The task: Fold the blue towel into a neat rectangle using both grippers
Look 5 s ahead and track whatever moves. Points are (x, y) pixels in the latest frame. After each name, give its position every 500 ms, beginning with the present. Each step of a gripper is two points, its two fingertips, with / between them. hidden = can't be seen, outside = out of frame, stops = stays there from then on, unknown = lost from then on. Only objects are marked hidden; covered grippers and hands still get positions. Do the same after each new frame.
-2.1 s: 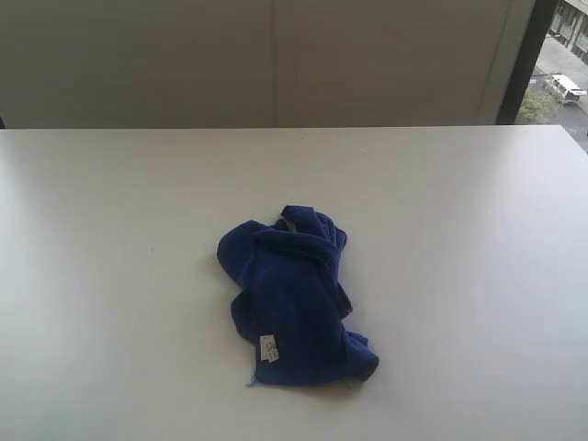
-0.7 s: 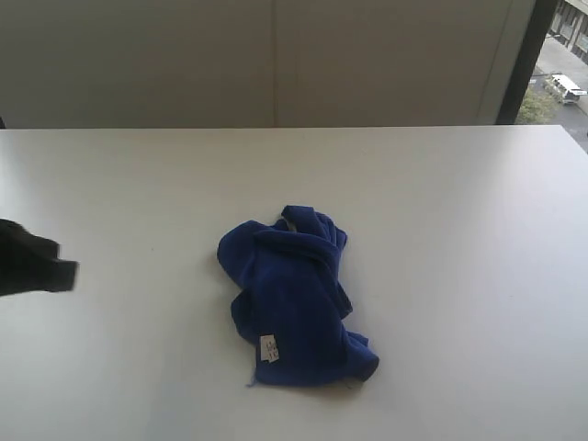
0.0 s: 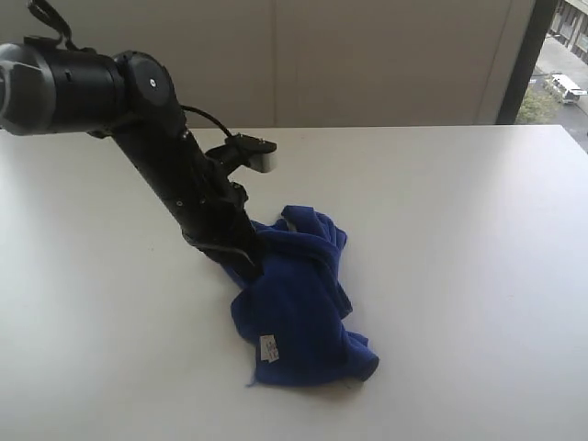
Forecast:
blue towel: (294, 299) (295, 294) (290, 277) (250, 221) (188, 188) (163, 233) (139, 278) (129, 299) (130, 305) (130, 311) (150, 312)
robot's left gripper: (248, 272)/(257, 277) (249, 266)/(281, 281) (275, 266)/(280, 268) (218, 151)/(223, 154) (104, 70)/(108, 76) (3, 67)/(7, 75) (44, 148)/(48, 155) (10, 287)/(13, 294) (24, 304)/(27, 311) (35, 301)/(39, 307) (35, 301)/(39, 307)
robot's right gripper: outside outside outside outside outside outside outside (384, 210)/(384, 210) (270, 189)/(285, 165) (250, 186)/(264, 164) (261, 246)/(273, 227)

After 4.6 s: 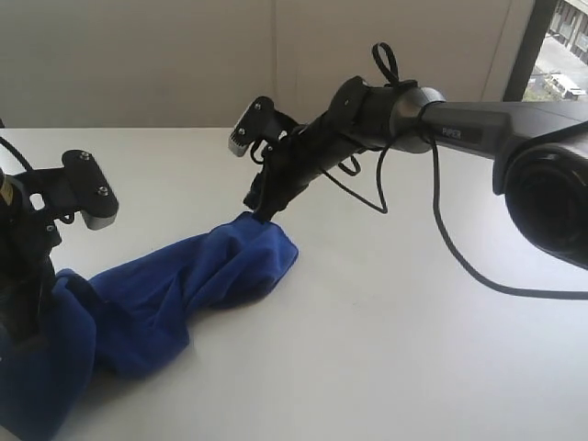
blue towel: (130, 312) (155, 312) (179, 312) (195, 314) (212, 317) (221, 318) (221, 318) (238, 305) (255, 284) (337, 234) (379, 253)
robot's left gripper: (35, 301)/(39, 307) (35, 301)/(39, 307) (51, 310)/(54, 316) (79, 335)/(81, 342) (84, 335)/(86, 342) (87, 331)/(89, 338) (87, 331)/(89, 338) (87, 331)/(89, 338) (89, 285)/(91, 291) (57, 236)/(59, 244) (45, 263)/(48, 271)
robot's right gripper: (247, 201)/(261, 180) (268, 247)/(277, 232) (385, 282)/(397, 274) (418, 318)/(431, 310) (401, 262)/(412, 251) (388, 274)/(406, 252) (384, 275)/(397, 260) (393, 274)/(394, 273) (466, 155)/(467, 155) outside outside

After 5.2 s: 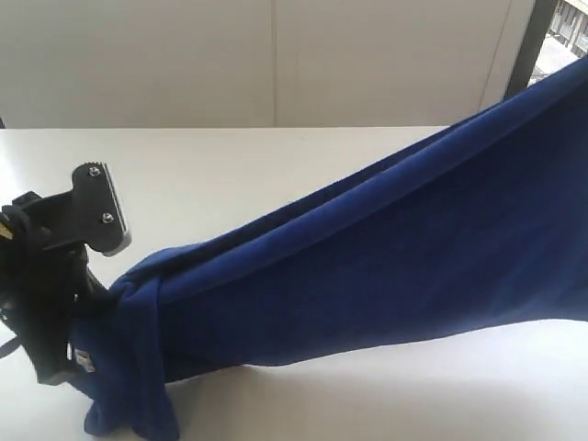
blue towel: (388, 266) (428, 309) (431, 308) (432, 308) (432, 308) (432, 308) (432, 308) (432, 309) (415, 295) (351, 271) (302, 284)
robot's left gripper: (98, 299)/(101, 306) (113, 319)/(132, 358) (186, 336)/(210, 360) (199, 321)/(222, 315) (204, 326)/(224, 325) (211, 335)/(230, 342) (217, 343)/(225, 347) (222, 355)/(223, 355) (195, 268)/(196, 270) (61, 145)/(63, 148) outside

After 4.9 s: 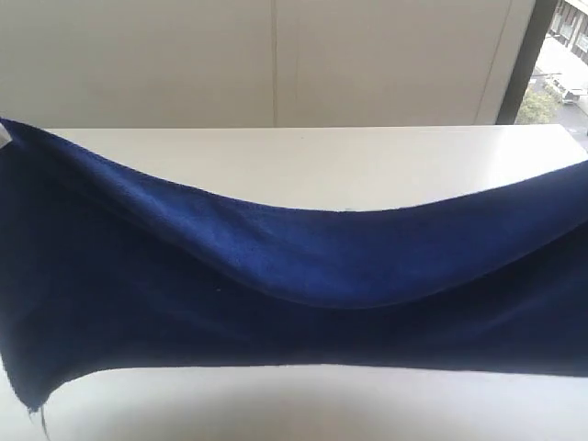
blue towel: (301, 280) (303, 300) (305, 320) (307, 336) (306, 337) (305, 338) (305, 338) (307, 338) (320, 343) (321, 344) (315, 345)
robot's left gripper: outside outside (110, 220)/(121, 231) (50, 221)/(86, 248) (22, 179)/(71, 205) (131, 257)/(146, 263) (156, 287)/(158, 288) (155, 287)/(157, 288) (155, 287)/(157, 288) (127, 321)/(129, 322) outside
robot's right gripper: outside outside (506, 183)/(509, 182) (538, 204)/(581, 179) (547, 138)/outside (539, 181)/(581, 161) outside (586, 370)/(586, 370) outside outside (577, 261)/(577, 261)

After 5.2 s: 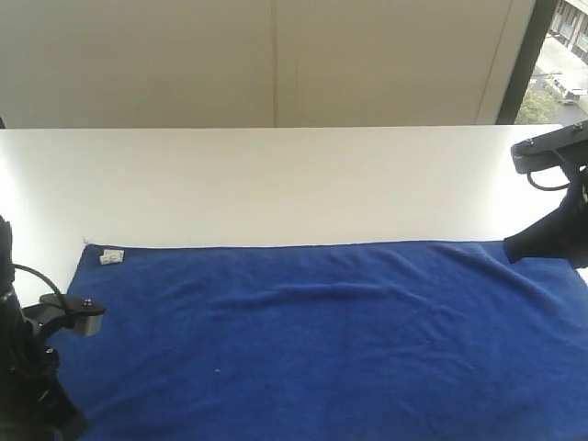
blue towel: (313, 345) (310, 346) (310, 346) (311, 343) (315, 333) (316, 329) stops
robot's left gripper: outside (61, 391)/(64, 393) (84, 262)/(87, 263) (98, 247)/(100, 248) (103, 235)/(105, 236) (107, 224)/(110, 225) (98, 179)/(101, 180) (4, 85)/(8, 86) outside outside outside
robot's right gripper: (577, 261)/(577, 261) (563, 244)/(563, 244) (552, 231)/(553, 231) (545, 252)/(545, 252) (541, 237)/(541, 237) (542, 237)/(542, 237) (544, 232)/(561, 228) (559, 186)/outside (568, 240)/outside (559, 281)/outside (565, 299)/outside

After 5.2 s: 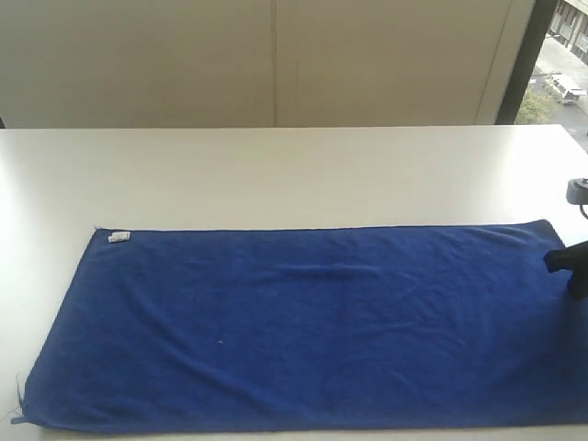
blue towel: (316, 328) (333, 328) (312, 329) (283, 329) (257, 328) (242, 329) (224, 329) (215, 329) (213, 329) (244, 325) (267, 322)
robot's right gripper: (569, 299)/outside outside (474, 261)/(476, 261) (400, 241)/(401, 241) (314, 225)/(315, 224) (231, 228)/(232, 227) (150, 237)/(151, 236) (105, 241)/(129, 231) (300, 282)/(301, 282) (328, 310)/(328, 310) (410, 320)/(410, 320)

